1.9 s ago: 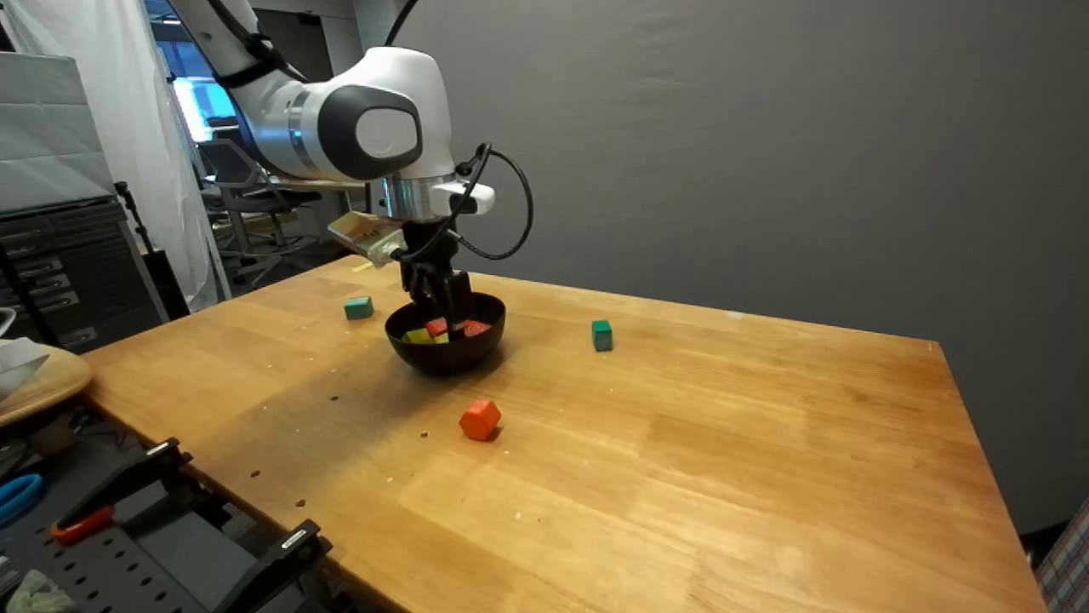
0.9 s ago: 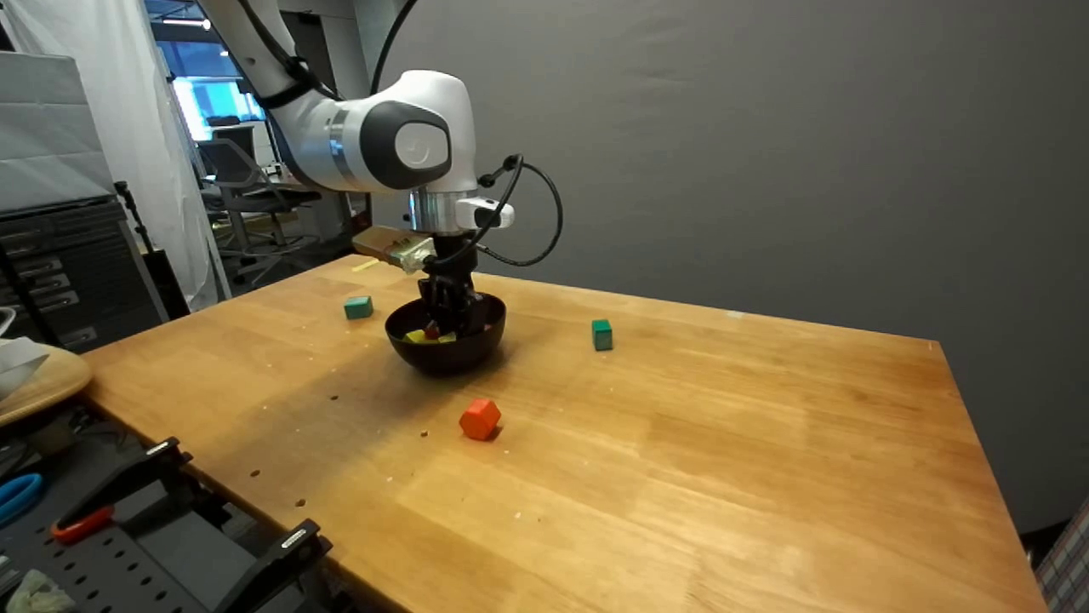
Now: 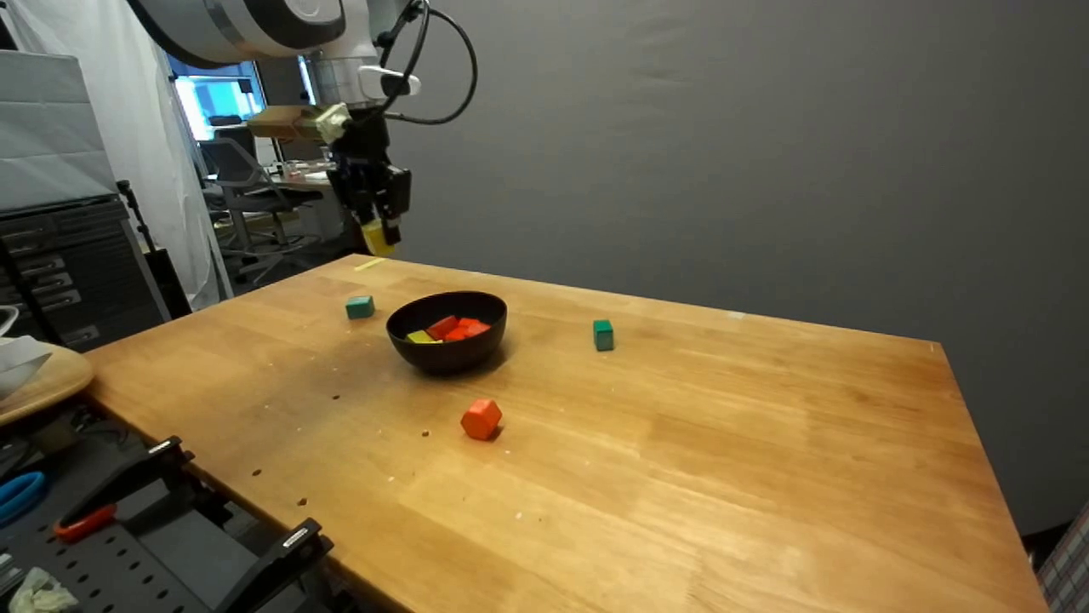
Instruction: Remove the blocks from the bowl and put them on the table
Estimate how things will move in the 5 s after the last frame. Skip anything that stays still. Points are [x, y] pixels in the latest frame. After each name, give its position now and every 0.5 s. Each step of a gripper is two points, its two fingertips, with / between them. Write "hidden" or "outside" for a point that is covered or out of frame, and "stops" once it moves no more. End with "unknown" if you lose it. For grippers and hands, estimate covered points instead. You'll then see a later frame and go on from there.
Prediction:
yellow hexagonal block: [378, 238] [341, 287] [314, 340] [296, 365] stops
gripper: [395, 244]/[375, 241] [346, 281]/[324, 278] [334, 347]/[312, 344] [336, 352]/[296, 347] [406, 267]/[365, 265] [489, 246]/[447, 244] [473, 267]/[434, 262] [455, 299]/[415, 288] [451, 338]/[409, 325] [450, 354]/[408, 339] [455, 354]/[423, 343]

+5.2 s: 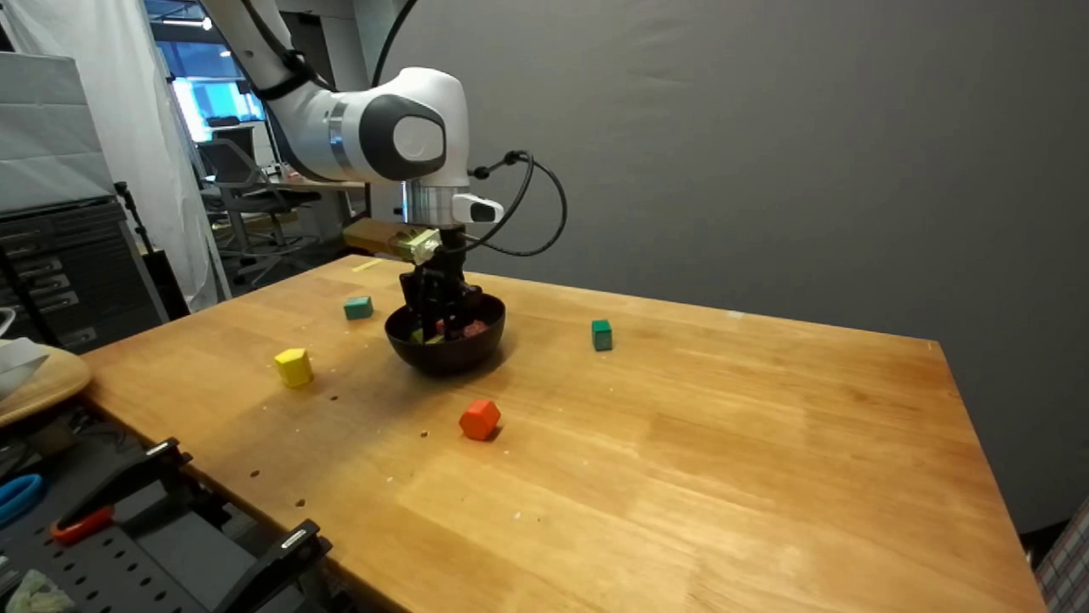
small yellow block: [434, 341] [445, 321] [461, 230] [449, 251] [456, 276] [475, 283] [475, 283] [475, 283] hidden hidden hidden
red angular block: [471, 327] [473, 322] [449, 325] [449, 325] [449, 325] [449, 325] [449, 325] [449, 325] [448, 326] [438, 326] [428, 329]
gripper: [453, 352]/[431, 345] [461, 322]/[444, 317] [475, 227]/[458, 226] [458, 252]/[443, 251] [466, 271]/[446, 270] [484, 239]/[443, 239] [488, 263]/[445, 257] [462, 328]/[421, 314] [467, 334]/[427, 320] [478, 332]/[442, 315] [483, 344]/[446, 331]

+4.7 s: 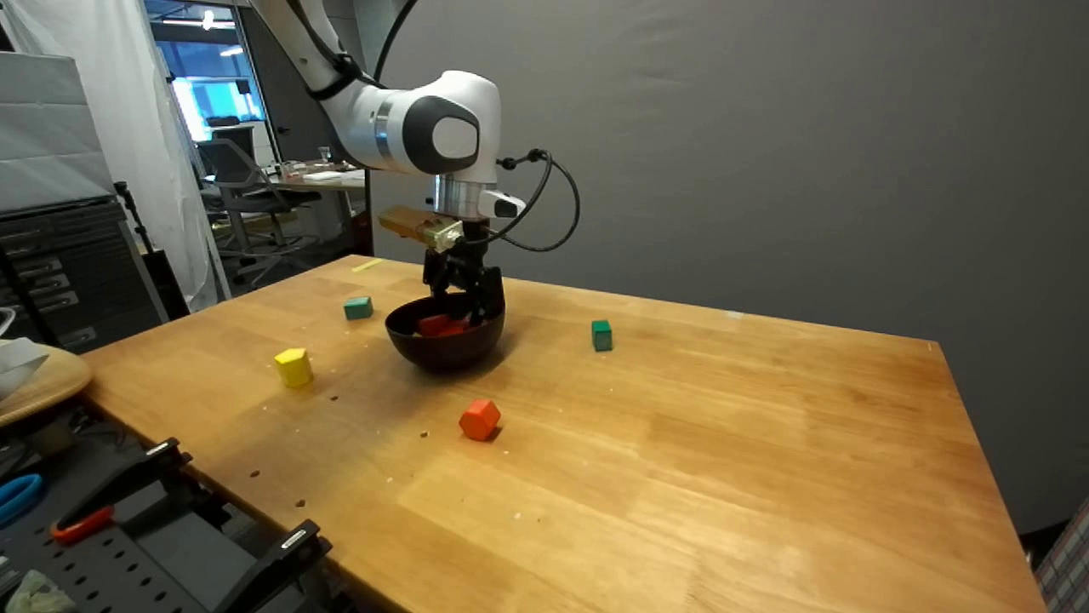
small red block: [466, 327] [466, 328] [472, 325] [482, 310] [498, 275] [524, 264] [552, 286] [569, 299] stops
gripper: [478, 333]/[442, 316] [482, 348]/[453, 340] [479, 338]/[458, 335] [482, 316]/[472, 315] [493, 288]/[484, 287] [525, 257]/[515, 256] [549, 301]/[539, 300] [560, 293]/[526, 292] [519, 273]/[475, 264] [467, 320]/[425, 304] [465, 339]/[427, 322]

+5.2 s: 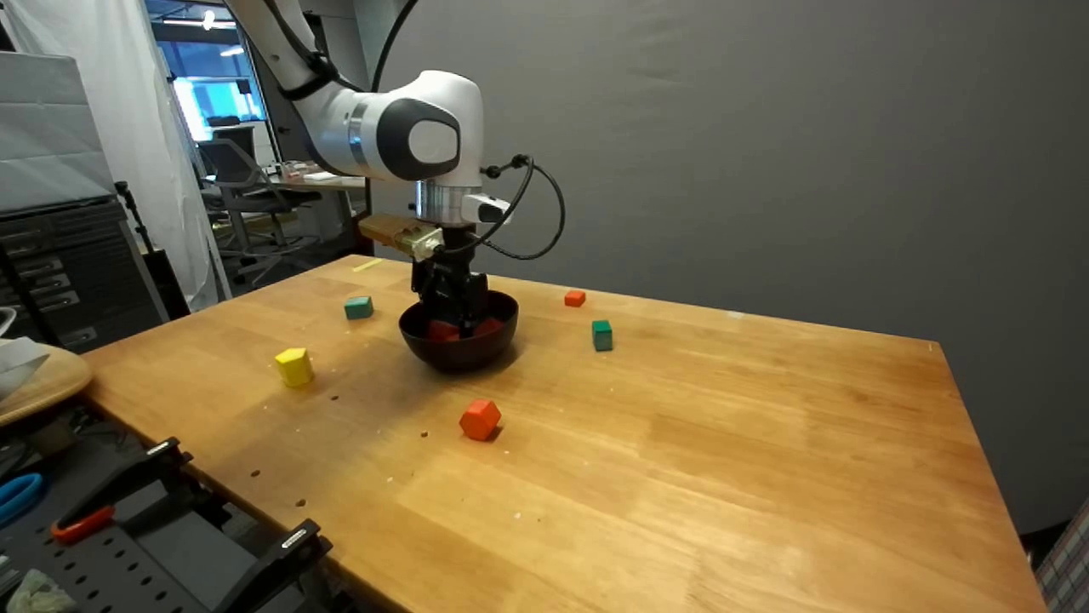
red angular block: [442, 330] [464, 323] [485, 316] [500, 312] [488, 325] [488, 325] [488, 325] [484, 324] [482, 324] [479, 326] [462, 299]
gripper: [466, 342]/[431, 324] [477, 339]/[448, 328] [480, 342]/[470, 340] [490, 332]/[487, 331] [500, 301]/[478, 302] [501, 294]/[467, 293] [503, 319]/[468, 314] [506, 330]/[470, 322] [503, 338]/[469, 325] [497, 343]/[477, 335] [489, 318]/[472, 313]

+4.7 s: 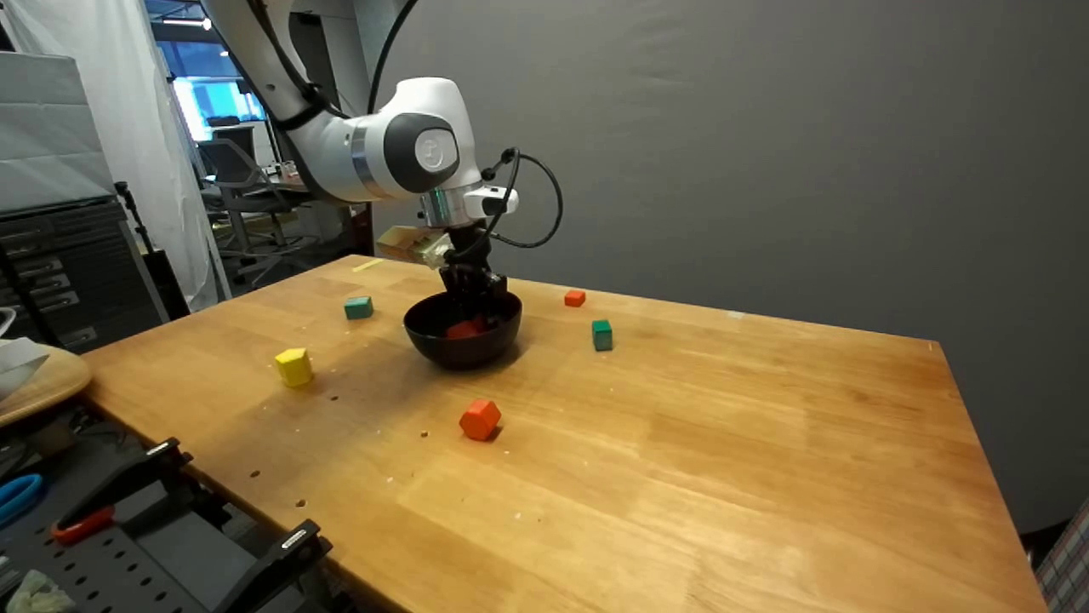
red angular block: [478, 324] [447, 277] [418, 238] [406, 254] [420, 284] [419, 291] [419, 298] stops
gripper: [493, 336]/[476, 330] [477, 292]/[458, 288] [421, 242]/[398, 243] [422, 259]/[399, 264] [435, 286]/[410, 291] [460, 231]/[416, 243] [476, 231]/[429, 233] [483, 242]/[430, 248] [516, 265]/[453, 278] [511, 272]/[452, 287] [511, 273]/[455, 291]

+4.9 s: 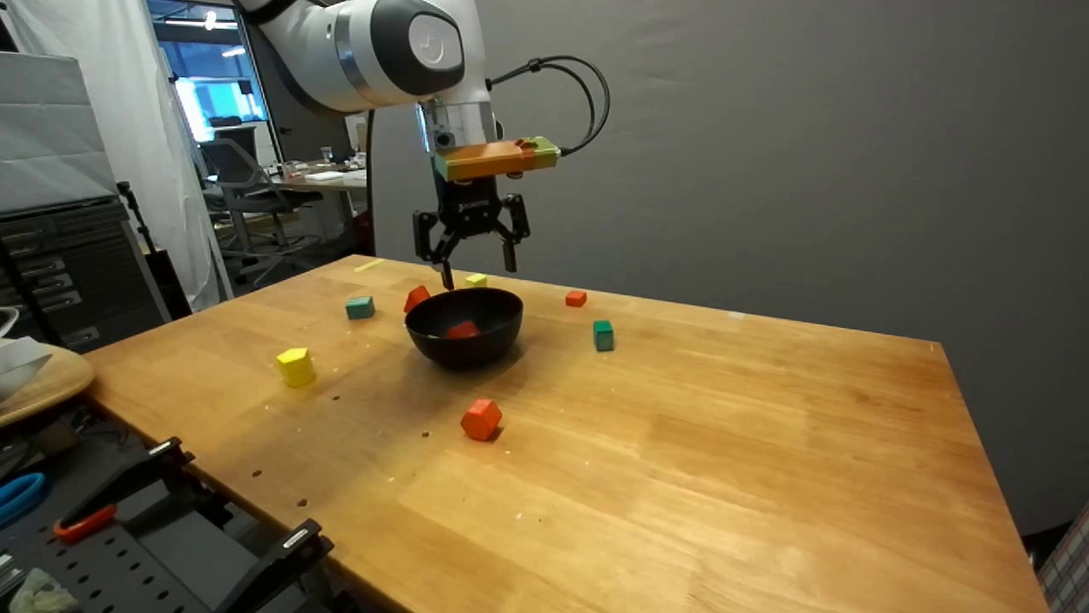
large red cube: [463, 334] [463, 334] [463, 334] [458, 334] [435, 325] [403, 312] [354, 320] [325, 349] [316, 385] stops
gripper: [509, 272]/[452, 289] [497, 300]/[442, 318] [486, 320]/[432, 335] [472, 329]/[425, 342] [469, 325]/[439, 335] [422, 306]/[392, 312] [370, 301]/[333, 303] [336, 352]/[296, 347] [352, 345]/[281, 337] [417, 286]/[351, 291] [464, 287]/[405, 295]

